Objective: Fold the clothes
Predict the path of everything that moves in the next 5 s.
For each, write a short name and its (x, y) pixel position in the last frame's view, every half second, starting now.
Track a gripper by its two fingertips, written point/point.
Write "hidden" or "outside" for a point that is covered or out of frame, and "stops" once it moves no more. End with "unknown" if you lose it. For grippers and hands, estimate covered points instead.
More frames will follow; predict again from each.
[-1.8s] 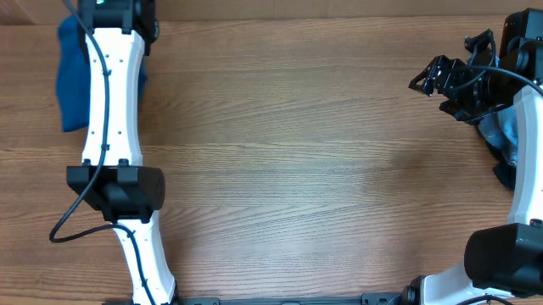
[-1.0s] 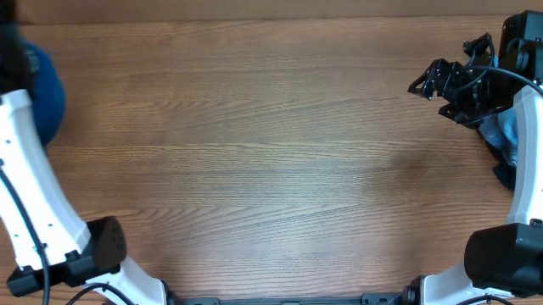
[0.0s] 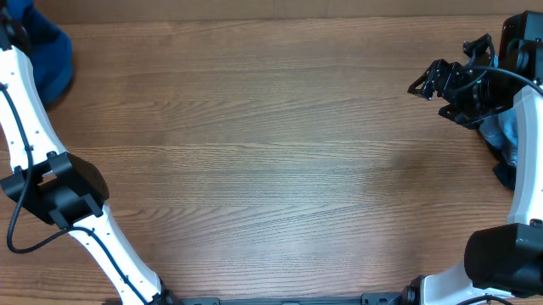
folded dark blue shirt: (29, 54) (17, 67) (6, 80) (28, 87) (59, 92) (79, 97) (81, 98) (82, 99) (64, 104) (41, 110) (41, 110)
robot's left gripper: outside outside outside (27, 58)/(32, 58) (81, 78)/(88, 79) (84, 72)/(123, 77) (100, 62)/(124, 58) (99, 86)/(120, 81) (100, 98)/(124, 92) (52, 110)/(80, 101) (13, 91)/(46, 78)
robot's right gripper: (408, 92)/(439, 111) (407, 94)/(437, 113) (405, 97)/(434, 117) (404, 94)/(432, 115) (405, 91)/(433, 111) (403, 91)/(432, 110) (394, 91)/(424, 109) (396, 92)/(427, 109) (396, 95)/(426, 113) (395, 100)/(425, 118) (394, 100)/(425, 118)

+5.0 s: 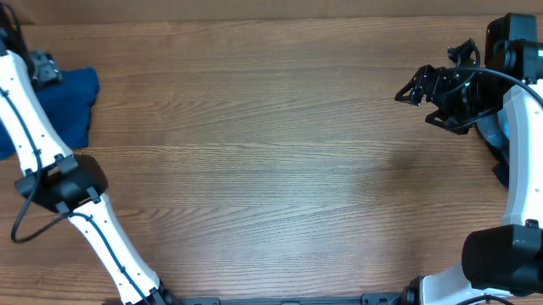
robot's left gripper: (13, 91)/(46, 78) outside/(18, 90) outside/(17, 134) outside/(28, 105) (22, 137)/(50, 116) (10, 125)/(46, 100) outside/(10, 93) (38, 141)/(38, 141) outside/(11, 107) outside (72, 85)/(138, 87)
robot's right gripper: (394, 100)/(425, 118) (394, 100)/(424, 119) (394, 99)/(424, 118) (394, 103)/(424, 122) (394, 103)/(424, 122) (394, 101)/(424, 120) (393, 100)/(423, 119) (392, 99)/(421, 119) (392, 99)/(421, 119) (404, 66)/(436, 78) (419, 71)/(469, 68)

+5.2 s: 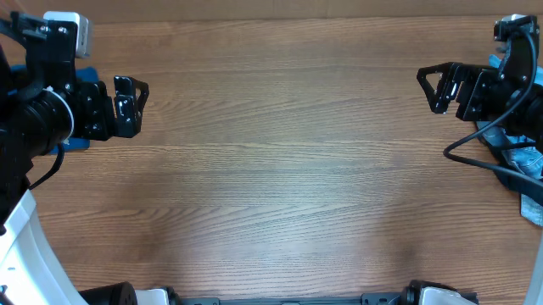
robot's left gripper: (81, 83)/(146, 87) (77, 83)/(143, 87) (77, 83)/(143, 87) (76, 83)/(143, 87) (76, 83)/(142, 88) (76, 83)/(142, 88) (76, 83)/(143, 88) (76, 83)/(143, 88) (76, 83)/(143, 88) (63, 73)/(132, 77) (152, 59)/(205, 92)
robot's right gripper: (416, 77)/(465, 75) (416, 77)/(465, 75) (416, 77)/(465, 75) (423, 56)/(478, 45) (388, 160)/(442, 138) (372, 197)/(418, 179) (368, 205)/(411, 187) (364, 212)/(404, 196) stops

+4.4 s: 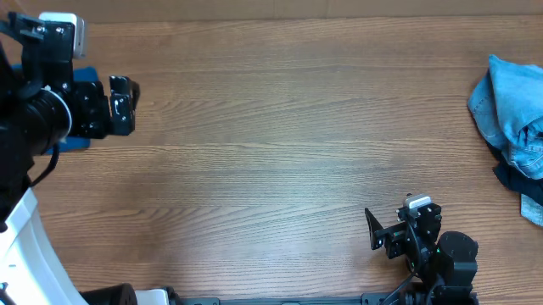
robot's left gripper: (70, 84)/(138, 88) (133, 47)/(190, 75) (165, 107)/(213, 139) (178, 163)/(220, 190) (184, 180)/(223, 204) stops

